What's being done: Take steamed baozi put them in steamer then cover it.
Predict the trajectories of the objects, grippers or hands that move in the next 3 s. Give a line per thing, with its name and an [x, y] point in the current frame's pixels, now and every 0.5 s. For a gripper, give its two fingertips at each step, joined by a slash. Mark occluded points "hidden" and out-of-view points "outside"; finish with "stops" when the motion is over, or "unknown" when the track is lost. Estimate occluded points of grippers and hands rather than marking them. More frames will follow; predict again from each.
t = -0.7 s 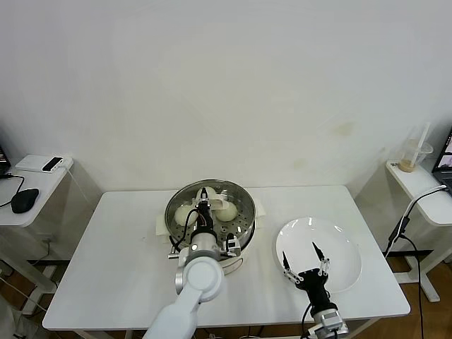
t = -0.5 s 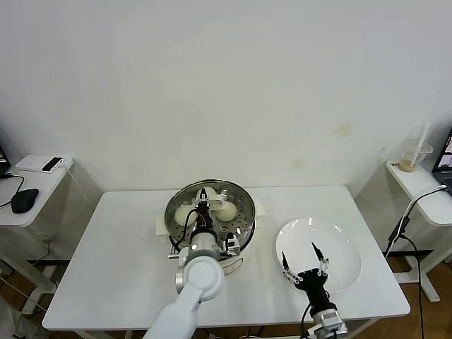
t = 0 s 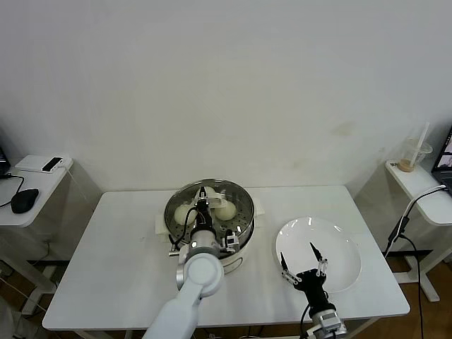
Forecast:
robot's left gripper: [204, 189]/[204, 191] [206, 189]/[208, 197] [207, 187]/[211, 206] [185, 190]/[201, 209] [124, 229]/[160, 236] [104, 258]/[140, 257] [102, 266]/[138, 265]
robot's right gripper: [312, 243]/[283, 251] [309, 243]/[281, 251] [309, 245]/[281, 254] [312, 247]/[284, 256] [316, 254]/[288, 263] [316, 259]/[289, 268] [315, 263]/[287, 273]

